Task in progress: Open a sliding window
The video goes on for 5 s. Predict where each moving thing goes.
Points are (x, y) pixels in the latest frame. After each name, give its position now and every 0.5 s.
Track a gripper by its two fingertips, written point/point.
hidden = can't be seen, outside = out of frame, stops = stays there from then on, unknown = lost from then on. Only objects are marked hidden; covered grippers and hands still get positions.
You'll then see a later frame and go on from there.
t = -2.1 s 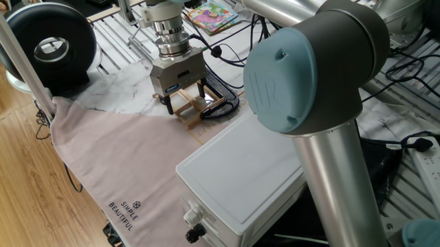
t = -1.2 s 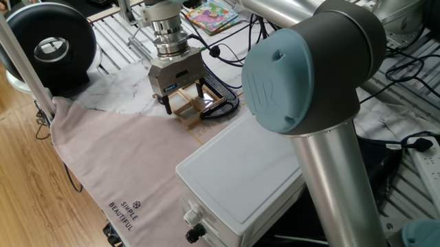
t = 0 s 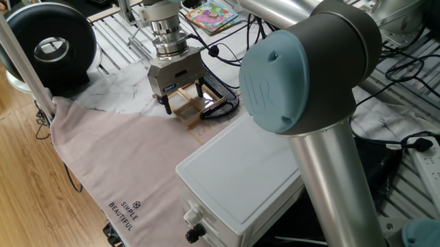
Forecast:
gripper: (179, 107)/(192, 101) (178, 106)/(191, 100) (175, 104)/(188, 98) (172, 102)/(184, 96) (165, 100)/(183, 91) (159, 97)/(183, 85) (156, 94)/(181, 82) (160, 95)/(179, 86) (168, 103)/(188, 95) (173, 107)/(193, 99) (174, 107)/(194, 99)

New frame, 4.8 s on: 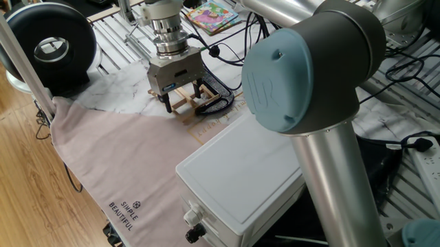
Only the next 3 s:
gripper: (174, 108)/(194, 99) (173, 107)/(192, 99) (169, 106)/(189, 98) (167, 106)/(186, 98) (167, 104)/(187, 96) (166, 82)/(168, 81) (156, 68)/(158, 67)

